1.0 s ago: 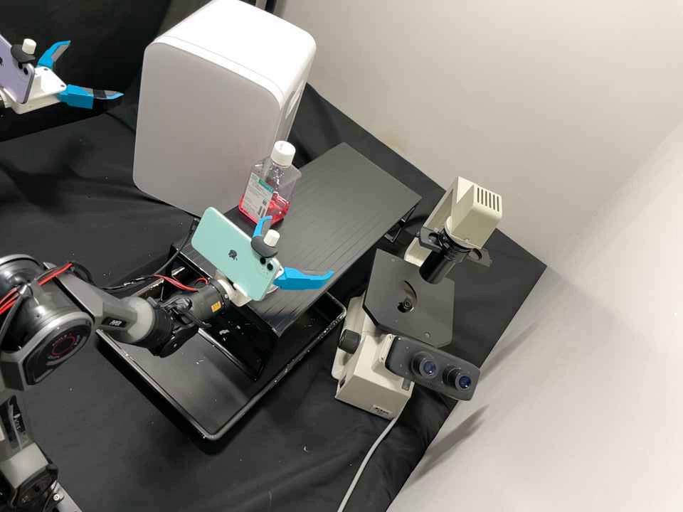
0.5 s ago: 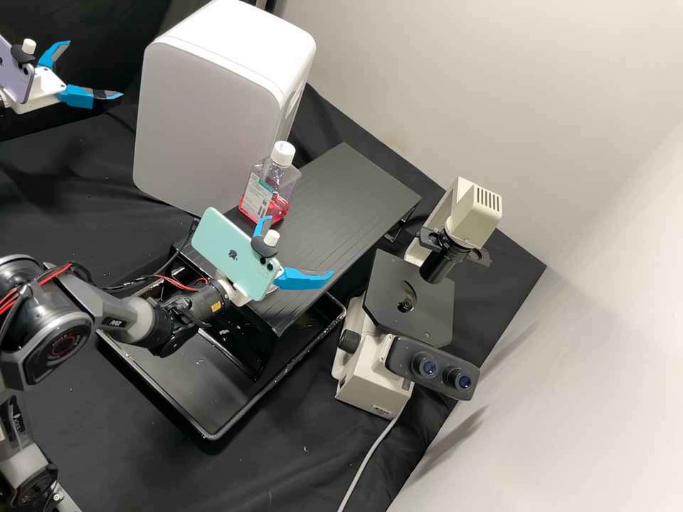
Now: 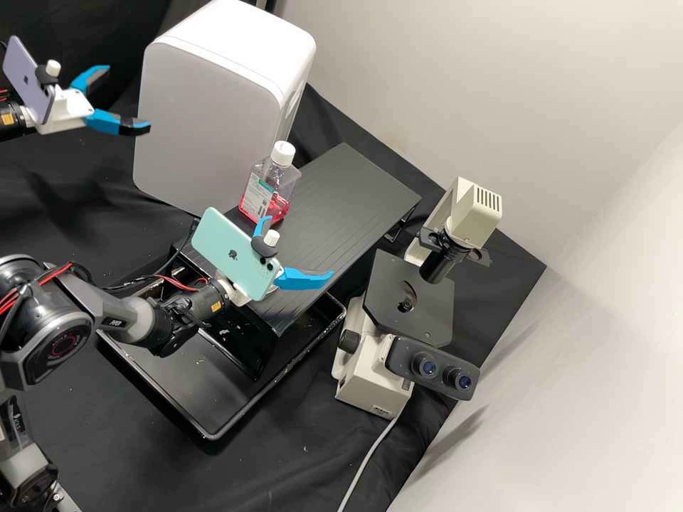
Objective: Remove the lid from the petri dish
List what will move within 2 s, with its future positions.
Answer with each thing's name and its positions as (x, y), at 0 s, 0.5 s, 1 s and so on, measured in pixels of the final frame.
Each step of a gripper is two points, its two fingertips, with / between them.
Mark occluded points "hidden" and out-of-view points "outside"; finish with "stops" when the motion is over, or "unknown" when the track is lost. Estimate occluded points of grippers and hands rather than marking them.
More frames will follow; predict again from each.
robot's left gripper: (143, 128)/(105, 75) (146, 205)/(135, 143) (129, 241)/(134, 175) (107, 270)/(129, 204) (103, 259)/(123, 193)

